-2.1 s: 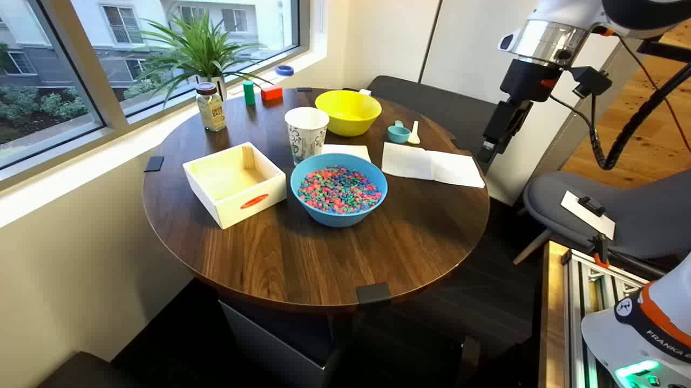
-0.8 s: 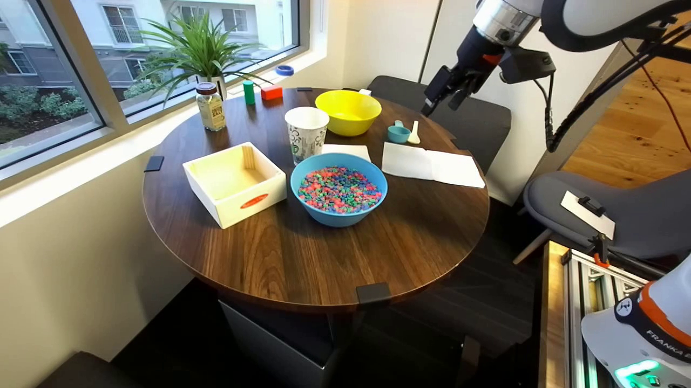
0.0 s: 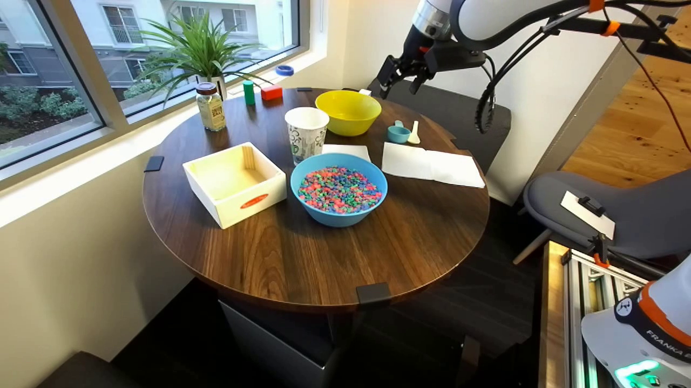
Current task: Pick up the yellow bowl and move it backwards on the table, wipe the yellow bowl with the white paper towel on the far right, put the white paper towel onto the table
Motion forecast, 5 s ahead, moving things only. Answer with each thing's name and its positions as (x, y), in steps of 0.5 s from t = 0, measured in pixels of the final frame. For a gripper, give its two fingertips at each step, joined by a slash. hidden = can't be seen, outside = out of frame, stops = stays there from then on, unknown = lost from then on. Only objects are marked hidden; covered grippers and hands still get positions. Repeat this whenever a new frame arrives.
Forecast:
yellow bowl: (349, 112) (349, 112) (349, 112) (347, 112) (340, 113) (341, 109) (342, 105) (351, 107) (377, 119) (407, 137) (426, 154)
gripper: (411, 91)/(384, 96) (402, 95)/(375, 97) (392, 107)/(365, 105) (379, 112)/(362, 110) (369, 110)/(366, 110) (365, 104)/(364, 104) (367, 98)/(365, 98) (377, 97)/(375, 97) (405, 114)/(403, 114) (434, 126)/(433, 126) (460, 151)/(458, 150)

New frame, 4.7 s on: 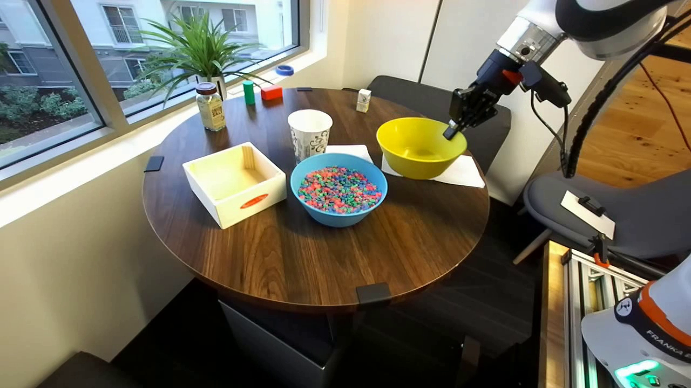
yellow bowl: (421, 147) (430, 160) (440, 174) (447, 186) stops
white paper towel: (432, 165) (432, 165) (432, 165) (432, 165) (432, 165) (432, 165) (432, 165) (431, 165) (425, 163) (424, 158) (430, 134)
gripper: (448, 138)/(446, 138) (468, 163)/(467, 163) (472, 173)/(470, 172) (479, 175)/(466, 175) (488, 156)/(463, 153) (482, 141)/(455, 136) (464, 146)/(436, 144) (450, 158)/(423, 158) (435, 159)/(424, 159) (428, 152)/(428, 152) (437, 122)/(436, 122)

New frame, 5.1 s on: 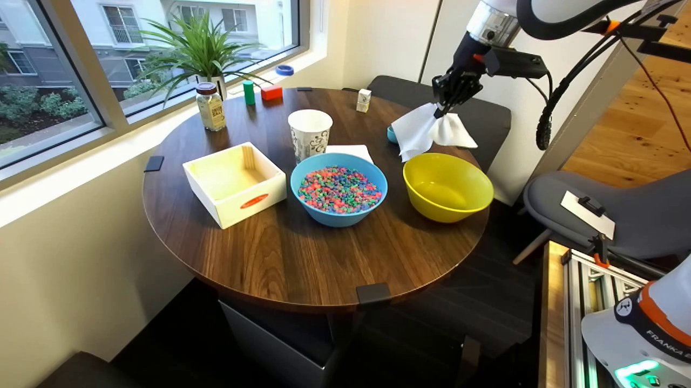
white paper towel: (431, 130) (439, 131) (449, 164) (454, 181) (462, 190) (457, 187) (451, 184) (458, 191) (444, 188) (449, 188) (460, 191)
gripper: (438, 118)/(438, 118) (445, 116)/(444, 116) (452, 148)/(452, 148) (449, 169)/(449, 169) (453, 186)/(452, 186) (428, 173)/(428, 174) (428, 169)/(428, 170) (450, 191)/(450, 191) (425, 183)/(424, 183) (428, 178)/(428, 179) (452, 194)/(452, 195)

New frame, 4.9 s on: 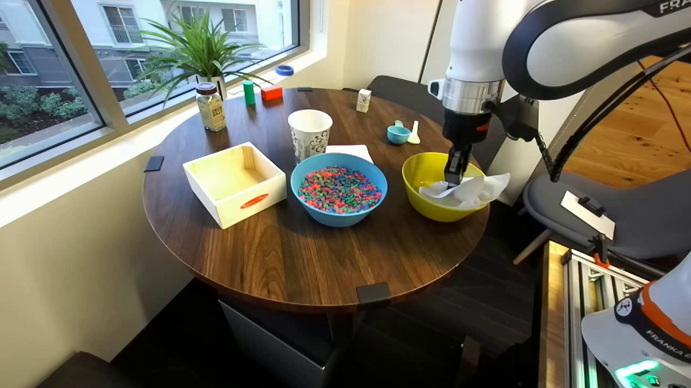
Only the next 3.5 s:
white paper towel: (463, 192) (442, 187) (444, 186) (448, 181) (426, 150) (418, 128) (410, 133) (408, 147)
gripper: (452, 193)/(451, 193) (423, 180)/(423, 180) (427, 179)/(427, 179) (438, 175)/(437, 175) (426, 123)/(426, 123) (423, 93)/(423, 93) (422, 115)/(418, 116) (431, 117)/(413, 121)

